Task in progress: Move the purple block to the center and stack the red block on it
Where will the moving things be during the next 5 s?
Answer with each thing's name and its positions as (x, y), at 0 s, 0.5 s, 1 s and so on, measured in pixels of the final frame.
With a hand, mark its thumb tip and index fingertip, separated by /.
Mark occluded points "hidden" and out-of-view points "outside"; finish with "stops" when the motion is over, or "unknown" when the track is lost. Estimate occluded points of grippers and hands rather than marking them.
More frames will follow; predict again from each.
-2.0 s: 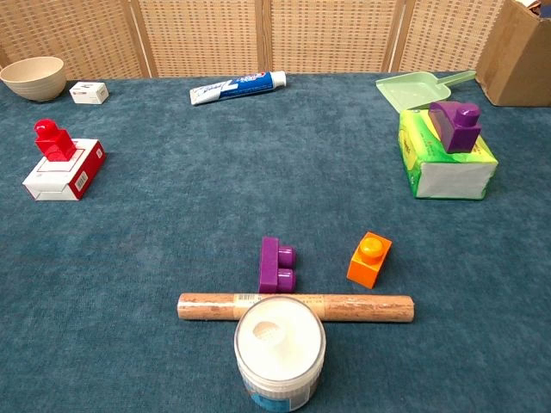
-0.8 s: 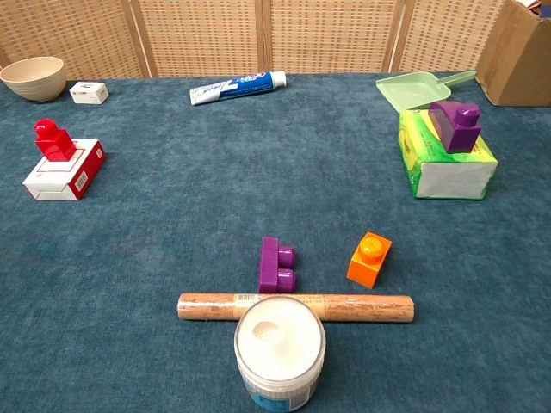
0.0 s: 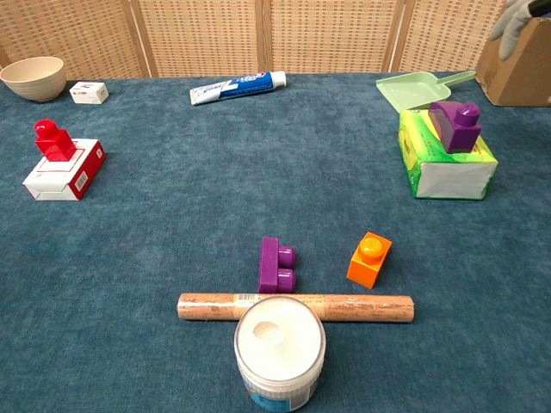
purple curved block: (455, 127) (455, 127) (455, 127) (455, 127) (456, 127) (463, 129) (464, 128) (450, 123) (411, 127) (355, 137) (309, 150)
right robot hand: (548, 100)/(504, 58) (510, 107)/(461, 71) (490, 117)/(439, 87) (481, 126)/(430, 100) (478, 133)/(435, 115) (483, 140)/(446, 120) (479, 140)/(450, 118) (465, 138)/(438, 111) (426, 144)/(398, 115) (370, 153)/(342, 124) (324, 163)/(297, 136)

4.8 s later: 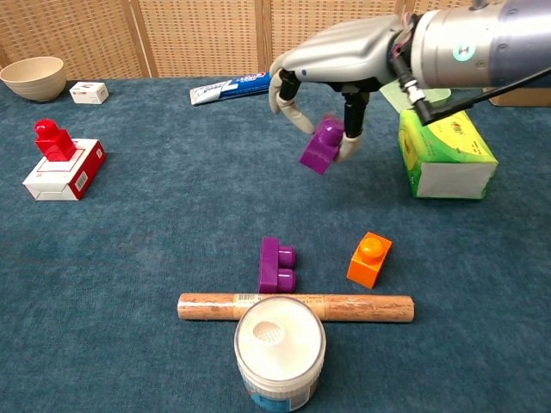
purple curved block: (324, 145) (287, 158) (273, 170) (276, 176) (280, 185) stops
right robot hand: (339, 158)/(312, 131) (302, 171)/(276, 145) (288, 183)/(262, 159) (292, 189)/(266, 167) (295, 196)/(269, 176) (294, 193)/(263, 174) (293, 169)/(261, 143) (412, 86)/(374, 63) (507, 20)/(465, 0) outside outside

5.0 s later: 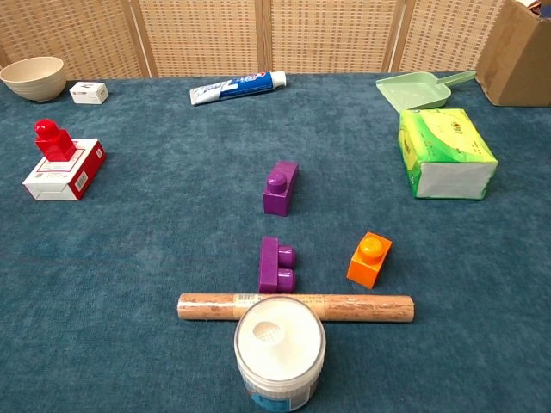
red block: (54, 142) (54, 142) (54, 142) (54, 142) (54, 142) (55, 141) (64, 133) (114, 125) (193, 139) (248, 154) (268, 162)
left robot hand: outside (1, 132)/(20, 102) (30, 144)/(43, 120) (39, 151)/(53, 125) (47, 157)/(62, 130) (52, 155)/(65, 130) (62, 147)/(72, 121) (110, 141)/(127, 114) (187, 155)/(205, 129) (242, 168)/(260, 142) (261, 176)/(279, 149)

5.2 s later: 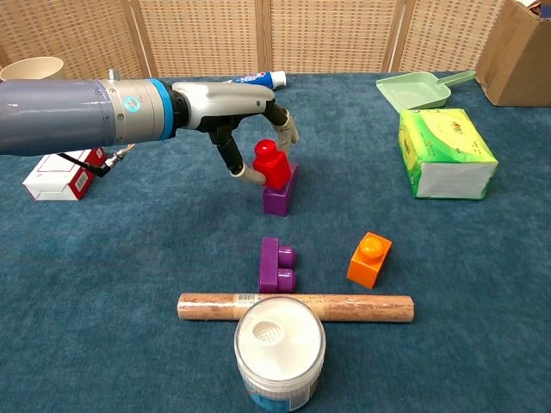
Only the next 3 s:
red block: (271, 165) (280, 165) (283, 169) stops
left robot hand: (264, 180)/(282, 153) (273, 179)/(292, 153) (275, 183)/(295, 157) (270, 177)/(299, 145) (253, 143)/(303, 81) (17, 120)/(62, 51) outside

